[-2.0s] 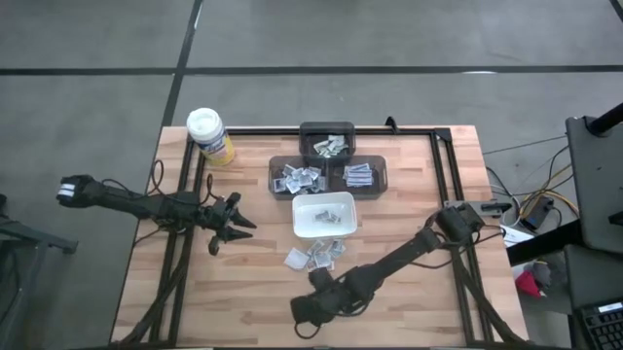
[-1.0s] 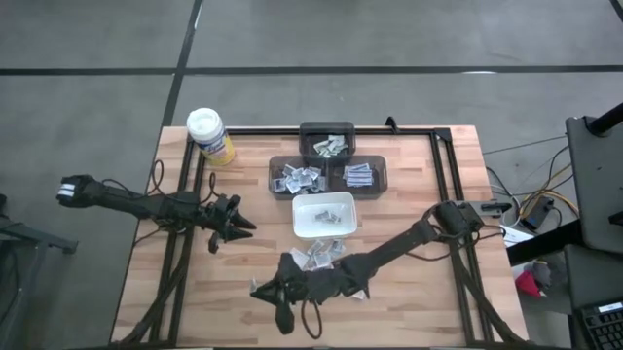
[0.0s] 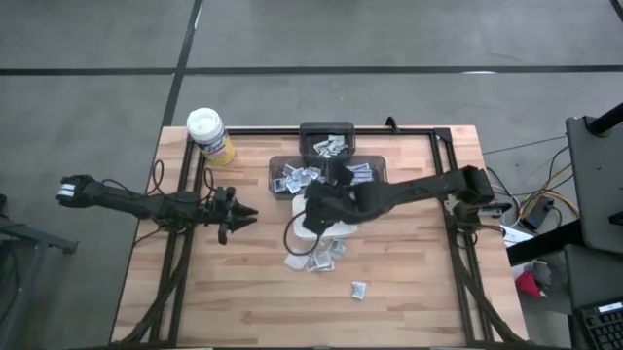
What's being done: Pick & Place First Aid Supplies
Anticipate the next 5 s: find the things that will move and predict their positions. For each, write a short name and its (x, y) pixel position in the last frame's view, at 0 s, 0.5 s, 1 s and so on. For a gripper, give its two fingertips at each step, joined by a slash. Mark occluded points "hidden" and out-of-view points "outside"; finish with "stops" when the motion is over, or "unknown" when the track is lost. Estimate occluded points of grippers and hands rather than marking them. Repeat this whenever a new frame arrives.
robot's right gripper: (313, 194)/(313, 194) (328, 193)/(328, 193) (338, 196)/(338, 196) (332, 209)/(332, 209) (329, 212)/(329, 212) (329, 213)/(329, 213) (329, 214)/(329, 209) (329, 201)/(330, 198) (339, 208)/(340, 205) (368, 259)/(368, 256) (373, 292)/(372, 289)

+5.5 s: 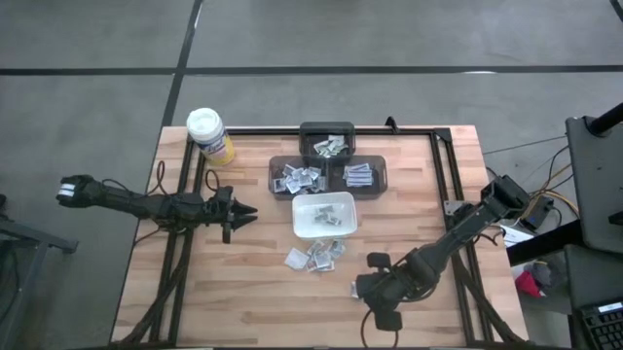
blue and white wipe packet: (358, 290) (358, 290) hidden hidden hidden hidden hidden hidden hidden hidden (281, 293)
robot's right gripper: (369, 301)/(368, 296) (368, 313)/(366, 303) (358, 317)/(358, 307) (351, 312)/(353, 304) (355, 308)/(357, 300) (358, 303)/(361, 295) (357, 300)/(360, 294) (357, 298)/(357, 297) (347, 301)/(347, 301) (316, 309)/(316, 309) (282, 306)/(282, 306)

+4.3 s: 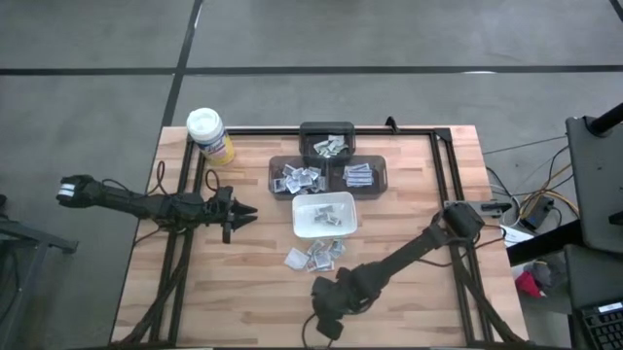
blue and white wipe packet: hidden (291, 297) (267, 287) (246, 275) (241, 254) (240, 252) (240, 253) (240, 253) (240, 250) stops
robot's left gripper: (256, 209)/(256, 215) (256, 210)/(256, 215) (252, 230)/(248, 235) (238, 238)/(230, 243) (231, 232)/(222, 237) (244, 233)/(237, 237) (243, 239)/(235, 243) (238, 242)/(230, 246) (245, 244)/(237, 248) stops
robot's right gripper: (330, 309)/(330, 309) (295, 307)/(295, 307) (264, 300)/(264, 300) (252, 286)/(252, 286) (244, 262)/(244, 262) (244, 260)/(244, 260) (244, 259)/(244, 259) (245, 264)/(244, 264) (243, 257)/(243, 257) stops

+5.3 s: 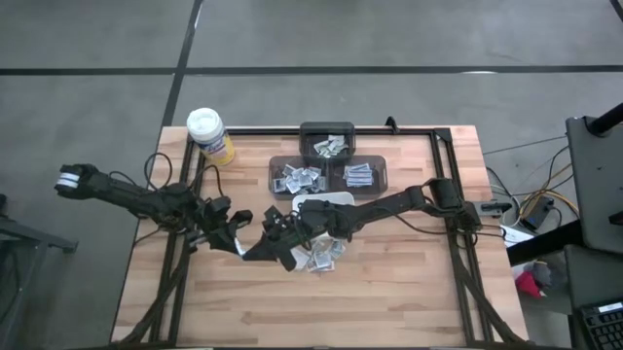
blue and white wipe packet: (239, 247) (243, 247) (247, 248) (253, 245) (274, 223) (295, 200) hidden hidden hidden hidden (303, 178)
robot's left gripper: (240, 250)/(240, 250) (241, 250)/(241, 250) (245, 250)/(245, 250) (254, 250)/(254, 250) (269, 224)/(269, 224) (300, 191)/(300, 191) (301, 173)/(301, 173) (299, 173)/(299, 173) (296, 171)/(296, 171) (295, 168)/(298, 171) (293, 158)/(300, 166)
robot's right gripper: (243, 256)/(243, 256) (246, 262)/(246, 262) (261, 279)/(261, 278) (302, 292)/(302, 292) (355, 288)/(355, 288) (383, 275)/(383, 275) (401, 267)/(401, 267) (407, 263)/(407, 263) stops

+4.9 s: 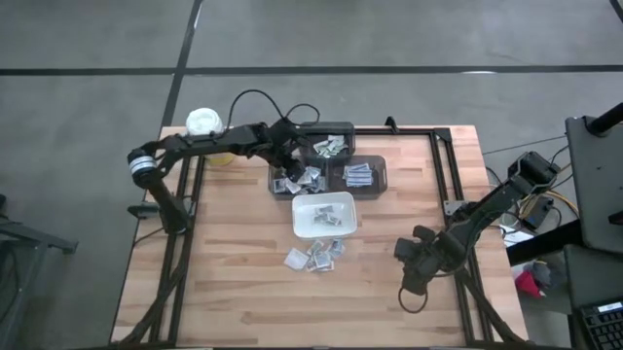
robot's left gripper: (293, 161)/(300, 168) (291, 153)/(298, 161) (297, 185)/(300, 196) (297, 206)/(300, 218) (289, 237)/(294, 247) (285, 246)/(291, 254) (293, 256)/(300, 264) (288, 254)/(296, 263) (283, 252)/(291, 261) (274, 246)/(283, 255) (287, 248)/(295, 256)
robot's right gripper: (405, 264)/(405, 264) (397, 265)/(397, 265) (373, 258)/(373, 257) (375, 241)/(375, 241) (387, 235)/(387, 235) stops

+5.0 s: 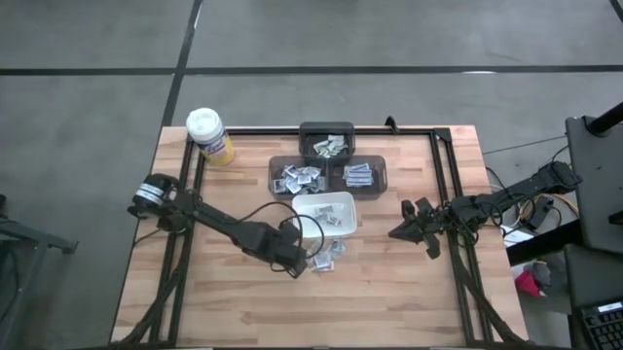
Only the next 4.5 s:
white square packet: hidden hidden hidden hidden hidden hidden hidden (336, 246) (349, 229) (364, 224)
robot's left gripper: (287, 248)/(295, 256) (287, 254)/(297, 262) (284, 256)/(291, 262) (287, 258)/(287, 258) (285, 257)/(285, 257) (274, 255)/(274, 255) (281, 261)/(281, 261) (312, 255)/(312, 255) (343, 232)/(343, 232) (360, 230)/(360, 230)

